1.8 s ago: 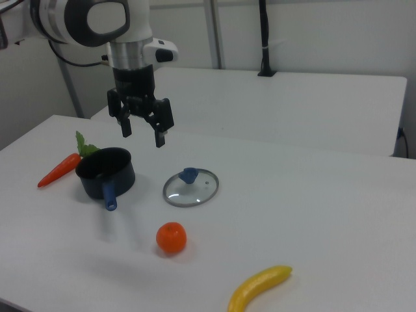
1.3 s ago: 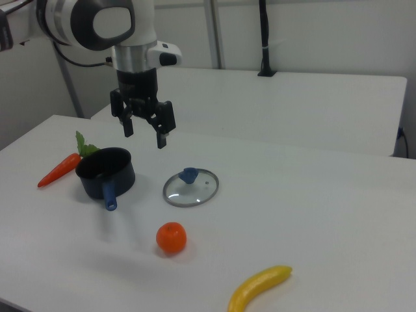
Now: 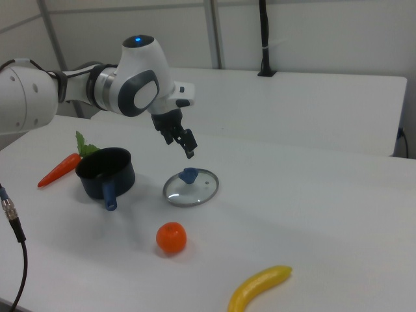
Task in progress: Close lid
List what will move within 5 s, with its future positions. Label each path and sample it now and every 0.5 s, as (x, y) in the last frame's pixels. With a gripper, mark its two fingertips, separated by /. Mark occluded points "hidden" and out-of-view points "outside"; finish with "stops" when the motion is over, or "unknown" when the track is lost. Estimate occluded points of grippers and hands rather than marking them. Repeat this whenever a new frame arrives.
glass lid with blue knob: (190, 187) (190, 187) (190, 187) (190, 187) (190, 187) (191, 186) (193, 185) (193, 186) (194, 186) (194, 184) (191, 174)
gripper: (190, 156)/(171, 144) (193, 163)/(174, 152) (195, 162)/(174, 152) (201, 165)/(181, 157) (204, 178)/(182, 170) (200, 183)/(178, 175) (201, 180)/(180, 172) (202, 176)/(181, 167) (201, 180)/(182, 172) (199, 179)/(185, 173) (200, 165)/(186, 160)

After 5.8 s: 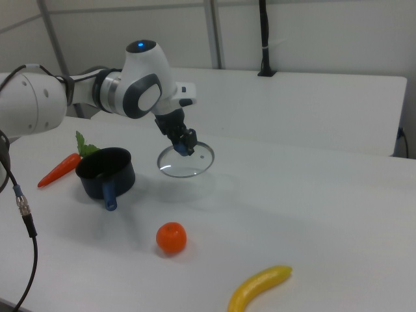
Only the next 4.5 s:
glass lid with blue knob: (186, 159) (159, 151) (133, 150) (106, 150) (101, 155) (103, 160) stops
gripper: (191, 153)/(178, 147) (164, 146)/(151, 139) (127, 142)/(115, 136) (106, 141)/(93, 138) (103, 149)/(90, 145) (107, 153)/(93, 150) (107, 153)/(94, 149) (109, 154)/(92, 148) (111, 139)/(91, 132) (148, 133)/(122, 124)

